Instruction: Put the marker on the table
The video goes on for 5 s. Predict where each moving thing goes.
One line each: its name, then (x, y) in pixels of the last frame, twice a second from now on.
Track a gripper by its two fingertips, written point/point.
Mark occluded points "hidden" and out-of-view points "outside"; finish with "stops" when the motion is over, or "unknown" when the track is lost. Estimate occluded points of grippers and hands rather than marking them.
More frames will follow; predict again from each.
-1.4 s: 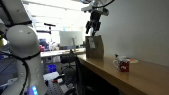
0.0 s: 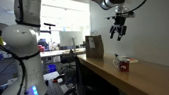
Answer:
white marker with black cap: (121, 62) (121, 62) (121, 62) (121, 62) (121, 62) (121, 62) (121, 61) (121, 60) (123, 54) (128, 49) (137, 52)
gripper: (118, 41)/(111, 39) (120, 43)/(115, 42) (120, 49)/(117, 47) (123, 55)/(120, 52) (123, 58)/(121, 56) (124, 62)/(122, 60) (121, 63)/(120, 61) (120, 62)/(120, 61) (122, 55)/(121, 54) (127, 48)/(127, 48) (138, 55)/(137, 54)

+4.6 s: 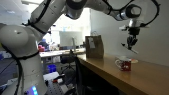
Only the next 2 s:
white marker with black cap: (130, 49) (139, 53) (139, 61) (137, 67) (136, 68)
gripper: (130, 50)/(129, 49) (140, 55)/(139, 54) (139, 56)/(138, 55) (140, 53)/(138, 51) (137, 41)/(133, 40)

